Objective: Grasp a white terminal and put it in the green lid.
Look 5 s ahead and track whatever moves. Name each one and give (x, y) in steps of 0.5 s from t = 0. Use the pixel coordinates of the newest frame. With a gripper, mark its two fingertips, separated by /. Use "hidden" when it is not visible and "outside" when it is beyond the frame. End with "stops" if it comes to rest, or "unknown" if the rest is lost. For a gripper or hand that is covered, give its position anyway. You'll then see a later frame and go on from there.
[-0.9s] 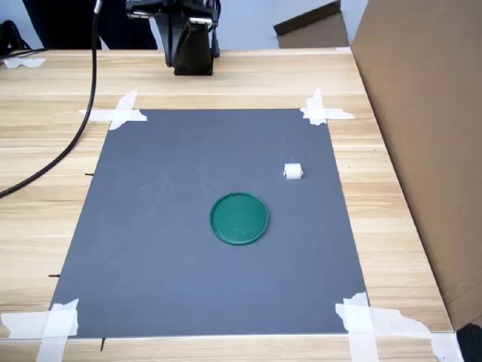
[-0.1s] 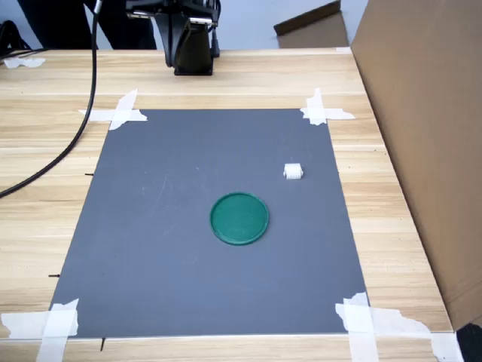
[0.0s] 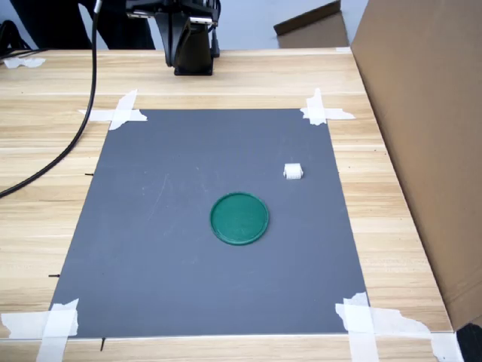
gripper: (172, 67)/(172, 67) (160, 38)/(160, 38) (179, 23)/(177, 23) (210, 5)/(172, 14) (231, 12)/(191, 26) (240, 46)/(200, 64) (299, 79)/(279, 101) (327, 69)/(313, 91) (296, 86)/(283, 108) (305, 111)/(295, 128) (309, 119)/(298, 142)

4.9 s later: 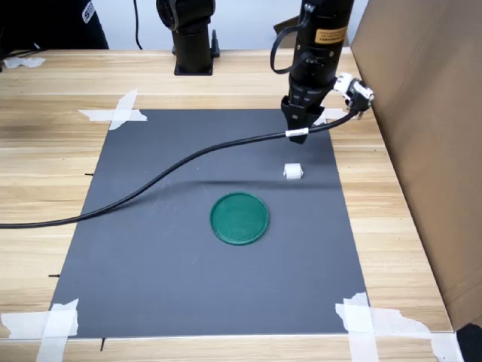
white terminal block: (293, 171) (293, 171) (293, 171) (293, 171) (298, 166) (284, 162) (246, 184) (232, 209) stops
gripper: (308, 119)/(297, 141) (303, 137)/(288, 163) (299, 138)/(287, 163) (298, 150)/(288, 176) (297, 160)/(289, 181) (286, 151)/(277, 164) (238, 177)/(223, 190) (238, 201)/(222, 216) (250, 165)/(215, 190) (209, 62)/(202, 64) (152, 44)/(152, 44)

